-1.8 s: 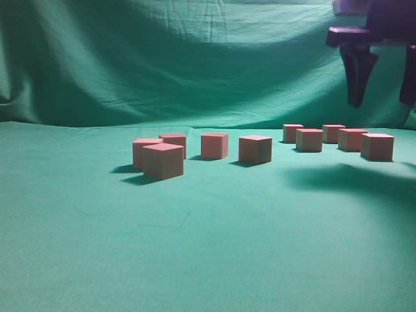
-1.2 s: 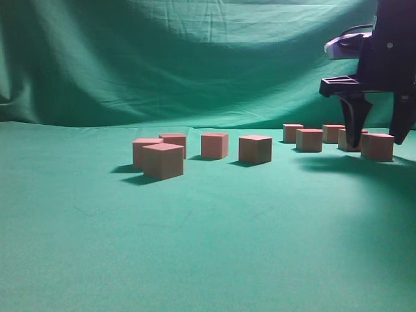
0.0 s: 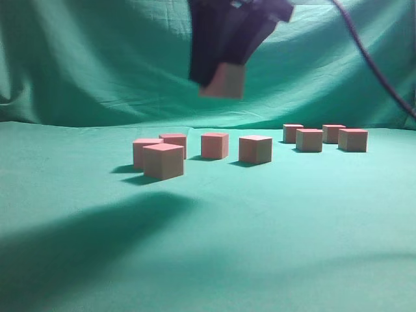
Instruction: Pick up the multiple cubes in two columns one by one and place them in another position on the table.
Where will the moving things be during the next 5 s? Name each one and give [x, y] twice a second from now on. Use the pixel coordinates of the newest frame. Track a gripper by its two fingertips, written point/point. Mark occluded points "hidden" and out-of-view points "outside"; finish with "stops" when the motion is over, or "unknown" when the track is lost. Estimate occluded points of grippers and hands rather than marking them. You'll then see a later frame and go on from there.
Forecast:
pink cube: [222, 81] [203, 148] [197, 160] [203, 168] stops
pink cube: [309, 140] [309, 140] [309, 140] [309, 140] [309, 140] [309, 140] [309, 140] [309, 140] [309, 132] [313, 78] [320, 2]
black robot gripper: [200, 84]/[231, 73] [180, 154]/[206, 140] [176, 166]/[201, 150] [183, 177]/[209, 159] [191, 87]/[229, 81] [241, 5]/[289, 10] [259, 57]/[302, 59] [278, 108]/[316, 108] [290, 129]/[321, 126] [294, 120]/[317, 114] outside

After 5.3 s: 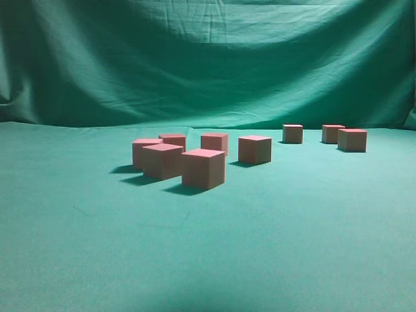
pink cube: hidden [259, 37] [262, 96] [254, 145] [243, 164] [242, 169] [242, 175] stops
black robot gripper: outside [237, 25]/[281, 22] [238, 90]/[277, 85] [230, 141]/[266, 135] [220, 160]/[256, 153] [218, 164]/[257, 157] [218, 161]/[265, 161] [235, 70]/[277, 69] [336, 49]/[373, 45] [345, 103]/[385, 98] [338, 132]/[381, 127]

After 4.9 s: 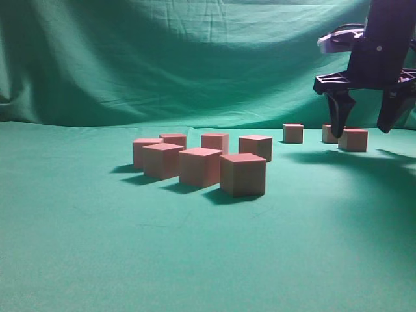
pink cube: [352, 140] [352, 115] hidden [291, 0] [264, 87] [236, 163] [235, 176] [246, 188] [250, 195] stops
black robot gripper: [337, 138]/[384, 133] [341, 115]/[370, 110] outside outside [230, 142]/[268, 132] [220, 163]/[258, 151] [220, 177]/[256, 164] [227, 193]/[268, 180] [223, 157]/[287, 151] outside [301, 33]/[354, 33]

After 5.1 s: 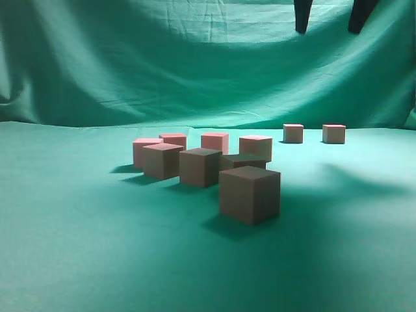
pink cube: [293, 133] [293, 133] [293, 133] [293, 133] [292, 78] [315, 4] [326, 2] [336, 0] [285, 59] [232, 120] [178, 182]
black robot gripper: [301, 33]/[354, 33] [268, 96]/[312, 98] [268, 113]/[310, 116] [273, 136]/[303, 137] [279, 83]/[304, 79] [295, 10]/[324, 5] outside outside outside outside [138, 205]/[182, 179]

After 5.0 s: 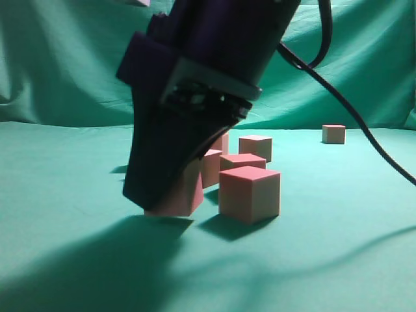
pink cube: [174, 187] [173, 196] [173, 200] stops
pink cube: [333, 134] [333, 134] [333, 134] [333, 134] [333, 134] [333, 134] [333, 134] [334, 134] [332, 104] [322, 56] hidden
black robot gripper: [138, 205]/[182, 179] [106, 199]/[171, 166] outside outside [370, 8]/[415, 8] [354, 56]/[404, 60] [330, 100]/[376, 105] [323, 130]/[358, 134] [319, 110]/[342, 107] [307, 62]/[333, 58] outside

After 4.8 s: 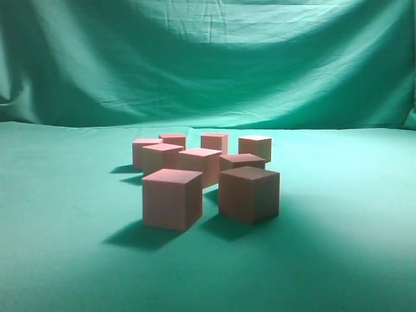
pink cube: hidden [143, 23] [135, 56] [120, 116] [106, 175] [102, 190] stops
black robot gripper: outside [110, 31]/[169, 27] [98, 66]/[164, 60] [75, 129]/[154, 119] [52, 192]/[145, 177] outside outside outside outside outside outside

